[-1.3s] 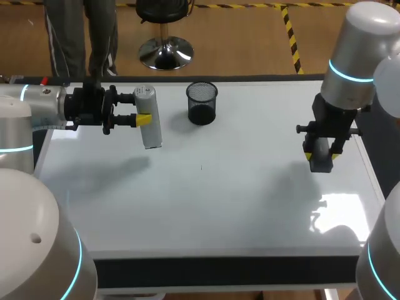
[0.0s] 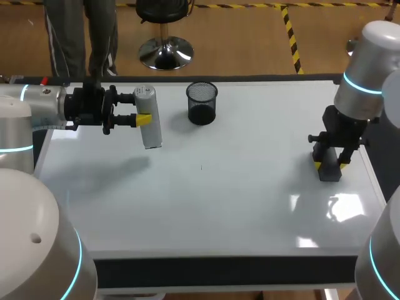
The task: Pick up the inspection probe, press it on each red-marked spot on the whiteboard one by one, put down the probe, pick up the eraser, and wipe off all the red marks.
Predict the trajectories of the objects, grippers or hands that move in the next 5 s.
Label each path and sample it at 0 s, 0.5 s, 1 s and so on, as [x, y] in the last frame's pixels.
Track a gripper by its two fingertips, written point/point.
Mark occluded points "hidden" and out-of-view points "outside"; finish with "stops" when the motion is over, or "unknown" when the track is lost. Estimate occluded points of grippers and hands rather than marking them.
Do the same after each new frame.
silver cylindrical probe: [148, 117] [148, 117] [148, 117] [148, 117] [150, 116] [156, 108] [164, 93] [170, 78] [177, 66] [183, 54] [192, 52]
robot's left gripper: [152, 101]/[151, 114] [152, 101]/[151, 115] [152, 101]/[151, 115] [152, 101]/[151, 115] [152, 101]/[152, 114] [160, 93]/[159, 106] [168, 78]/[166, 91] [175, 64]/[173, 77] [181, 48]/[179, 61] [189, 39]/[186, 51] [199, 36]/[195, 47]
robot's right gripper: [317, 169]/[333, 170] [312, 160]/[342, 162] [317, 148]/[349, 151] [320, 146]/[353, 149] stops

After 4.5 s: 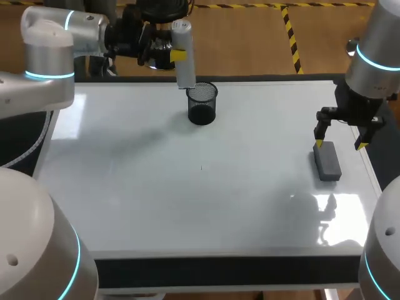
silver cylindrical probe: [183, 54] [192, 52] [197, 55] [199, 61] [201, 68] [202, 76] [202, 82] [202, 87] stops
robot's left gripper: [189, 39]/[186, 51] [199, 36]/[195, 47] [205, 40]/[201, 50] [206, 47]/[202, 56] [206, 54]/[202, 63] [208, 63]/[204, 72] [208, 69]/[204, 79] [208, 71]/[204, 81] [210, 75]/[206, 85] [208, 71]/[204, 85] [205, 65]/[200, 83]

